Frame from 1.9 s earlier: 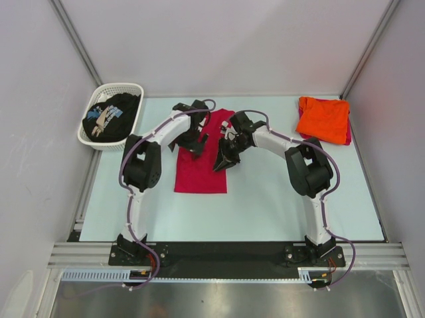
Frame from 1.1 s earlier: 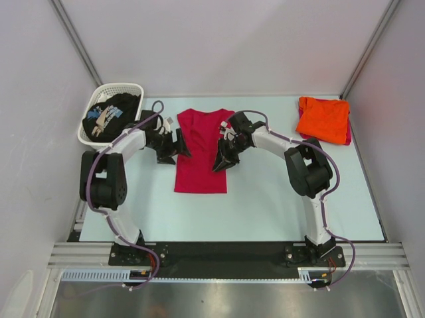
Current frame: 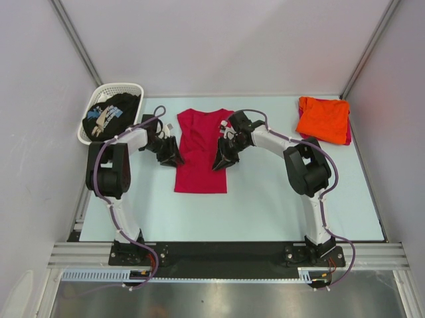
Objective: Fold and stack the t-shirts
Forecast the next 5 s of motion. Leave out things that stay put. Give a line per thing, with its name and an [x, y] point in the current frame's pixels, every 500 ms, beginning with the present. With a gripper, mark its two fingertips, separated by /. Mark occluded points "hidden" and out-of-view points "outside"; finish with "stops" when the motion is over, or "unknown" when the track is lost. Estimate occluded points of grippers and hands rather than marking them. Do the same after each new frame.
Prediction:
robot's left gripper: [178, 166]/[183, 164] [183, 167]/[183, 167] [181, 165]/[181, 165] [170, 173]/[182, 169] [179, 143]/[179, 143] [194, 155]/[194, 155] [190, 161]/[190, 161] [184, 163]/[184, 163] [183, 163]/[183, 163] [160, 159]/[174, 152] [164, 197]/[176, 189]
robot's right gripper: [213, 169]/[215, 170] [213, 169]/[215, 170] [213, 169]/[215, 170] [213, 169]/[215, 170] [219, 167]/[219, 167] [212, 151]/[212, 151] [216, 158]/[216, 158] [219, 159]/[219, 159] [223, 161]/[223, 161] [244, 152]/[254, 155] [230, 184]/[239, 189]

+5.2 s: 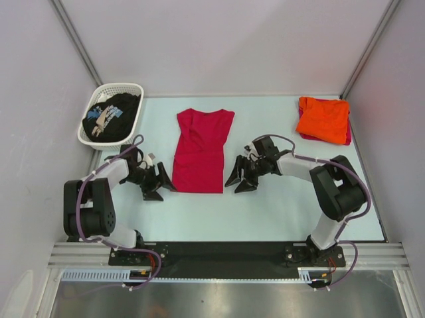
crimson t-shirt: [201, 151] [201, 151] [201, 151] [201, 151] [201, 151] [201, 154] [198, 163] [195, 167] [195, 156] [195, 152] [195, 150]
robot's left gripper: [163, 199]/[176, 190] [164, 193]/[177, 184] [177, 187]/[189, 179] [177, 187]/[190, 178] [177, 187]/[190, 178] [183, 185]/[183, 185] [181, 197]/[181, 197] [177, 204]/[177, 204] [178, 171]/[178, 171] [180, 158]/[180, 158] [181, 142]/[181, 142]
robot's right gripper: [226, 185]/[234, 191] [212, 184]/[221, 190] [206, 176]/[215, 182] [215, 184]/[226, 188] [214, 187]/[224, 191] [217, 190]/[217, 190] [224, 197]/[224, 197] [223, 199]/[223, 199] [221, 168]/[221, 168] [217, 150]/[217, 150] [217, 136]/[217, 136]

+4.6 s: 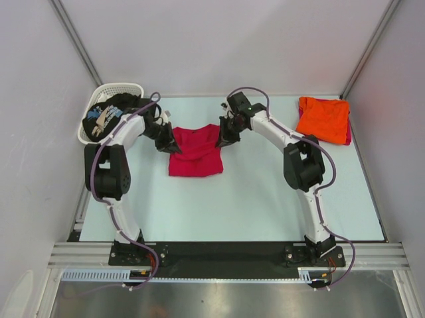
crimson t-shirt: [195, 152] [194, 150] [194, 148] [194, 146] [194, 143] stops
robot's left gripper: [181, 153]/[181, 153] [180, 142]/[180, 142] [169, 144]/[184, 134] [187, 143]/[187, 143] [191, 149]/[191, 149] [195, 136]/[195, 136] [188, 140]/[188, 140] [185, 130]/[185, 130] [186, 131]/[186, 131] [183, 118]/[183, 118] [185, 128]/[185, 128]
robot's right gripper: [218, 147]/[218, 147] [217, 136]/[218, 136] [216, 136]/[234, 138] [221, 138]/[221, 138] [218, 139]/[218, 139] [212, 140]/[212, 140] [209, 142]/[209, 142] [213, 125]/[213, 125] [221, 124]/[221, 124] [214, 103]/[214, 103] [204, 128]/[204, 128]

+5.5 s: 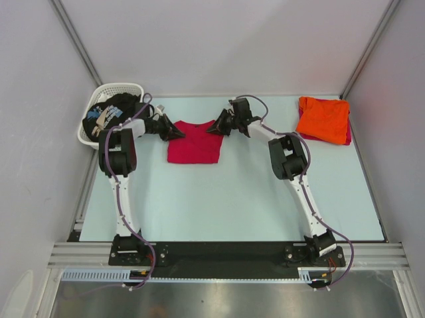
folded orange t-shirt: [323, 120] [323, 120] [323, 120] [323, 120] [323, 120] [323, 120] [323, 120] [321, 118] [299, 123] [271, 142] [273, 170]
folded magenta t-shirt: [325, 123] [325, 123] [325, 123] [325, 123] [325, 123] [325, 123] [325, 123] [322, 120] [301, 126] [274, 144] [276, 172]
robot's left gripper: [185, 136]/[185, 136] [180, 138]/[187, 129] [167, 140]/[177, 131] [179, 148]/[192, 141] [193, 162]/[207, 156] [192, 162]/[205, 157] [191, 164]/[204, 159] [190, 164]/[204, 159] [191, 162]/[204, 158] stops
robot's right gripper: [207, 132]/[207, 132] [210, 131]/[210, 131] [233, 130]/[239, 134] [253, 143]/[264, 147] [317, 136]/[335, 149] [344, 131]/[359, 147] [336, 127]/[350, 141] [334, 134]/[334, 134] [303, 142]/[303, 142] [283, 162]/[283, 162] [291, 191]/[291, 191]

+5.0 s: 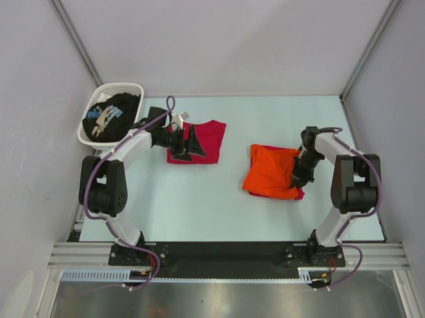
robot's left gripper: [193, 160]/[205, 155] [194, 158]/[207, 153] [231, 159]/[244, 158] [244, 163]/[258, 162] [246, 162]/[259, 160] [248, 163]/[255, 162] [250, 165]/[252, 164] [243, 166]/[257, 164] [206, 116]/[222, 115] [172, 149]/[188, 142] [159, 153]/[175, 144]
robot's right gripper: [292, 191]/[292, 191] [288, 164]/[309, 168] [287, 177]/[307, 180] [287, 177]/[305, 179] [288, 174]/[304, 176] [293, 173]/[293, 173] [294, 156]/[294, 156] [292, 170]/[304, 171] [279, 127]/[300, 131] [235, 145]/[251, 147] [222, 139]/[235, 145]

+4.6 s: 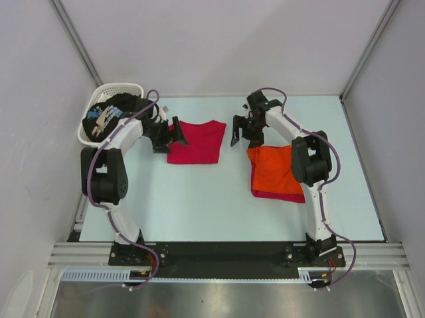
crimson t-shirt: [195, 142] [195, 142] [194, 142] [194, 144] [193, 145] [193, 136] [219, 130] [249, 132] [266, 142] [273, 151] [277, 158]
robot's left gripper: [172, 152]/[188, 144] [157, 155]/[173, 145] [163, 154]/[177, 144] [178, 148]/[190, 140] [184, 148]/[184, 148] [183, 137]/[183, 136] [206, 132]/[206, 132] [242, 128]/[242, 127] [253, 140]/[253, 140] [263, 144]/[263, 144] [264, 157]/[264, 157]
robot's right gripper: [232, 145]/[248, 148] [219, 140]/[232, 146] [207, 136]/[220, 143] [197, 140]/[209, 146] [207, 149]/[207, 149] [211, 137]/[211, 137] [223, 121]/[223, 121] [263, 122]/[263, 122] [283, 146]/[283, 146] [296, 148]/[296, 148] [297, 158]/[297, 158]

